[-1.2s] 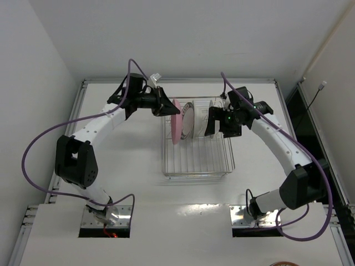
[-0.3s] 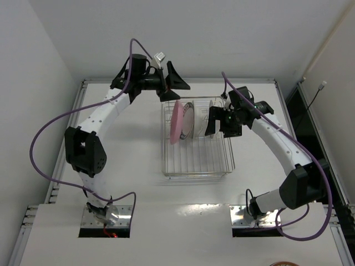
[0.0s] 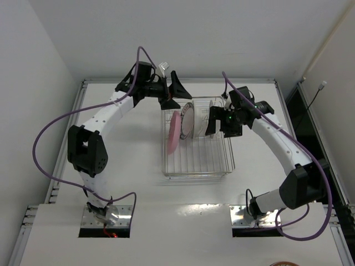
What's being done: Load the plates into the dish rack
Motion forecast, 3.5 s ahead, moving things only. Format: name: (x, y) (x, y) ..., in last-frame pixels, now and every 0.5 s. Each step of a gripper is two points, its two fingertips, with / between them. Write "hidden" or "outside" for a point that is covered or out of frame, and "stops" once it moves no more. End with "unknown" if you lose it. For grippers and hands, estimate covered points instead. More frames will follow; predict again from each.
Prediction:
pink plate: (174, 132) (174, 137) (174, 137) (176, 136) (177, 121) (176, 116) (176, 113) (179, 106)
robot's left gripper: (182, 106)/(192, 97) (174, 112)/(187, 105) (172, 122)/(184, 117) (186, 127)/(186, 127) (188, 110)/(188, 110) (186, 103)/(186, 103) (177, 116)/(188, 108) (173, 82)/(187, 78)
robot's right gripper: (207, 133)/(223, 136) (207, 133)/(223, 136) (207, 135)/(223, 137) (207, 135)/(223, 138) (209, 135)/(225, 138) (210, 135)/(226, 138) (211, 136)/(227, 138) (214, 125)/(232, 128)

